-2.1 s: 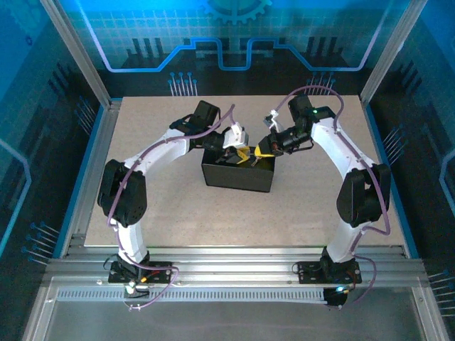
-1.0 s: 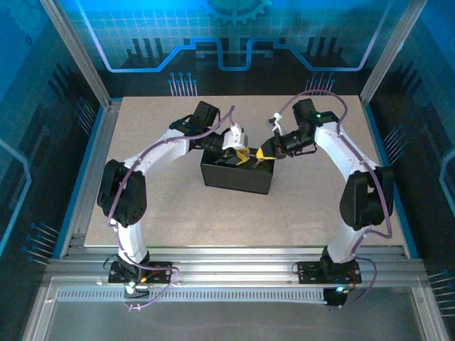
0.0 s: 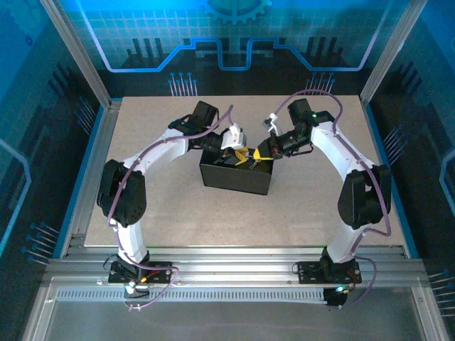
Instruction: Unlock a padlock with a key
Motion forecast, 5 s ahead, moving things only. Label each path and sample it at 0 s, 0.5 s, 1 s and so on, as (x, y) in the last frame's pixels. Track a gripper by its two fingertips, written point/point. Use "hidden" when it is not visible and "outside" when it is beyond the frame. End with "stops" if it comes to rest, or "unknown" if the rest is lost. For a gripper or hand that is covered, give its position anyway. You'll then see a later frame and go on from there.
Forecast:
small padlock: (247, 156) (246, 156) (245, 156) (244, 156) (242, 155) (241, 155) stops
keys on a ring: (254, 161) (253, 161) (252, 160) (250, 160) (248, 160) (247, 161) (246, 162) stops
robot's right gripper: (254, 157)/(254, 157) (253, 156)/(253, 156) (250, 155)/(250, 155) (249, 154)/(249, 154) (248, 154)/(248, 154) (247, 157)/(247, 157) (245, 157)/(245, 157) (244, 156)/(244, 156) (242, 155)/(242, 155) (243, 158)/(243, 158) (244, 159)/(244, 159)

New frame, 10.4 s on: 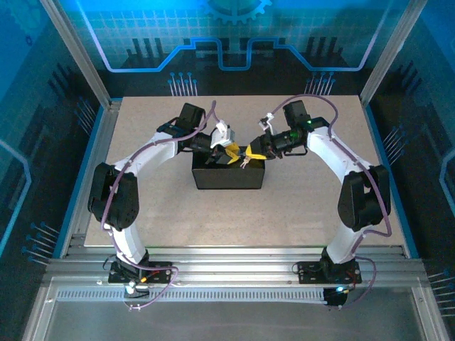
robot's right gripper: (246, 154)/(248, 155) (246, 153)/(246, 153) (243, 152)/(243, 152) (242, 153)/(243, 154) (243, 154)/(245, 156) (244, 153)/(246, 154) (243, 153)/(243, 153) (240, 153)/(241, 154) (251, 146)/(255, 149) (254, 145)/(256, 139) (244, 157)/(244, 149)

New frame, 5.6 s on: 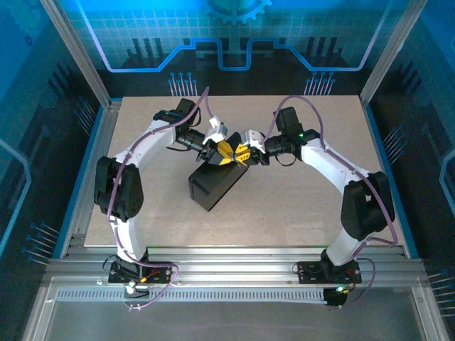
small padlock: (233, 157) (233, 157) (233, 157) (233, 157) (233, 157) (233, 157) (232, 156) (229, 153) (227, 150) (230, 152) (231, 156)
keys on a ring: (239, 161) (238, 158) (237, 158) (237, 159) (237, 160) (237, 160) (236, 159) (233, 155) (231, 150) (234, 153) (234, 156)
robot's left gripper: (231, 154)/(230, 160) (231, 154)/(230, 159) (231, 154)/(230, 159) (231, 154)/(230, 159) (231, 153)/(230, 159) (231, 153)/(230, 159) (231, 153)/(230, 159) (230, 150)/(229, 155) (227, 145)/(227, 151) (227, 149)/(227, 154) (230, 153)/(229, 158)
robot's right gripper: (237, 159)/(236, 154) (240, 160)/(240, 153) (239, 155)/(239, 153) (237, 154)/(237, 152) (242, 154)/(241, 150) (242, 159)/(241, 154) (237, 158)/(237, 155) (235, 152)/(235, 152) (230, 146)/(230, 146) (232, 150)/(234, 151) (251, 143)/(253, 145)

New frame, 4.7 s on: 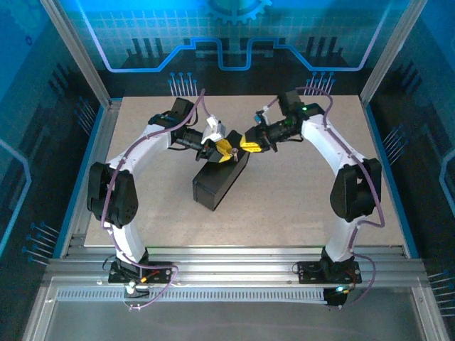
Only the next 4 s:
robot's right gripper: (241, 145)/(243, 147) (249, 151)/(252, 148) (240, 151)/(241, 141) (235, 159)/(234, 149) (233, 157)/(232, 154) (230, 149)/(230, 149) (235, 149)/(235, 149) (239, 151)/(239, 151) (243, 145)/(249, 152)

